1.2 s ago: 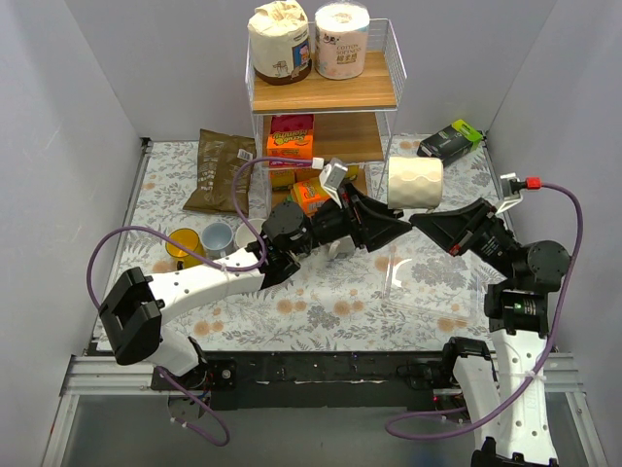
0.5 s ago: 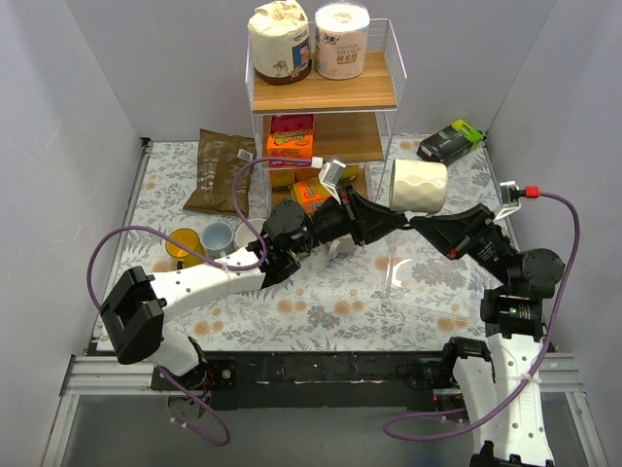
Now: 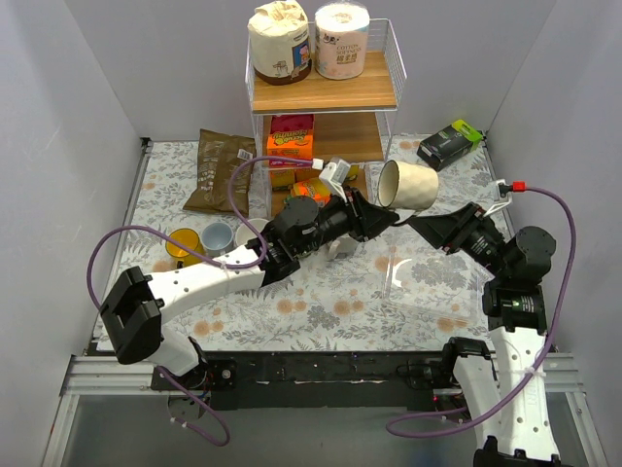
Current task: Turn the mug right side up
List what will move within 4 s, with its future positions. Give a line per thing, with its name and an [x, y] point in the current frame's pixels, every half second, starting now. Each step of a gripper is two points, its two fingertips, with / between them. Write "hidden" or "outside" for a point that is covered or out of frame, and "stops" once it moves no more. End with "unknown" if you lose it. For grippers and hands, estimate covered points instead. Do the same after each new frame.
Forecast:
cream mug with dark handle: [408, 188] [385, 203] [378, 245] [380, 251] [383, 251] [385, 247] stops
robot's left gripper: [394, 213]/[398, 214] [371, 225]/[376, 227] [363, 261]/[367, 263] [362, 262]/[367, 264] [360, 267]/[365, 269] [372, 261]/[377, 263] [358, 252]/[389, 265] [338, 233]/[375, 246] [246, 223]/[286, 229]
robot's right gripper: [409, 217]/[415, 217] [428, 221]/[440, 229] [441, 224]/[455, 232] [442, 226]/[455, 235] [441, 228]/[454, 237] [441, 229]/[454, 237] [439, 230]/[453, 238] [437, 229]/[453, 237] [445, 215]/[462, 221]

